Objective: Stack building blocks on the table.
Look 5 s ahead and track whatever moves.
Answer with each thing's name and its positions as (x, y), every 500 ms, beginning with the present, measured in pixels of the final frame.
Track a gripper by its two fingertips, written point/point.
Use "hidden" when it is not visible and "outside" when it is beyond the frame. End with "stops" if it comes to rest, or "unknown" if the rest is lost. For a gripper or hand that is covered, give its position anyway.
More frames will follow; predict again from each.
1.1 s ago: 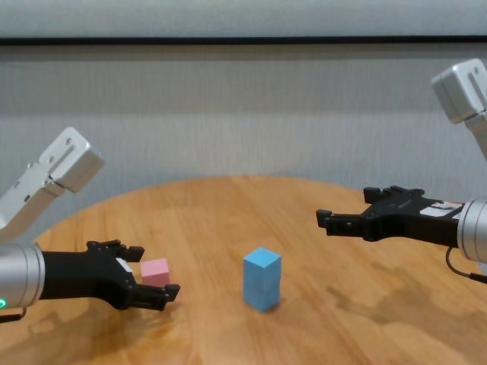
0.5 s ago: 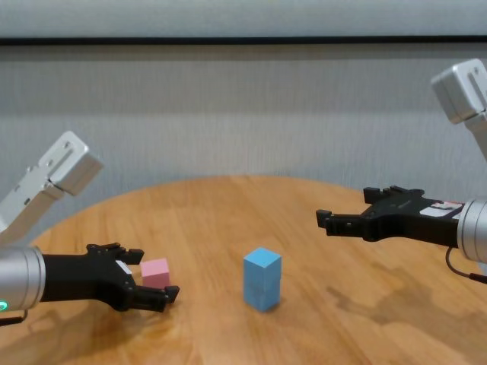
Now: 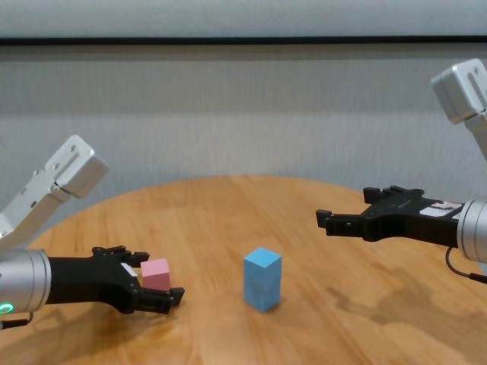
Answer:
pink cube block: (156, 276) (156, 276) (153, 275) (148, 271) (163, 261) (183, 249) (203, 237) (218, 233) (232, 231) (246, 230) (253, 230)
robot's left gripper: (147, 252)/(180, 286) (150, 254)/(178, 283) (154, 258)/(171, 276) (152, 253)/(165, 267) (158, 225)/(172, 240) (183, 207)/(197, 225) (206, 212)/(221, 230) (227, 208)/(243, 225) (241, 209)/(258, 224) (248, 214)/(265, 228) (253, 216)/(270, 229)

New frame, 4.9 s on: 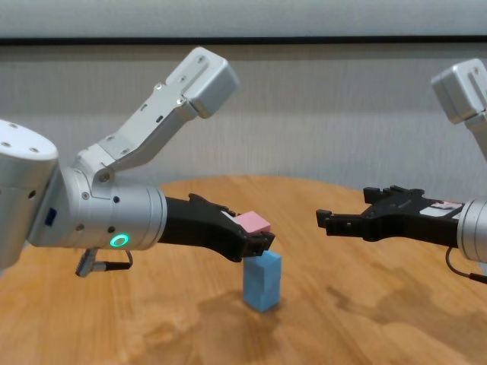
pink cube block: (252, 230) (258, 230) (261, 235) (261, 230) (261, 229) (260, 233) (263, 236) (265, 238) (264, 242) stops
robot's left gripper: (252, 215)/(269, 229) (257, 217)/(274, 230) (259, 220)/(276, 233) (258, 217)/(276, 231) (259, 215)/(277, 228) (259, 218)/(277, 231) (262, 221)/(279, 235) (264, 224)/(281, 237) (261, 221)/(285, 239) (248, 199)/(285, 226) (206, 172)/(250, 201)

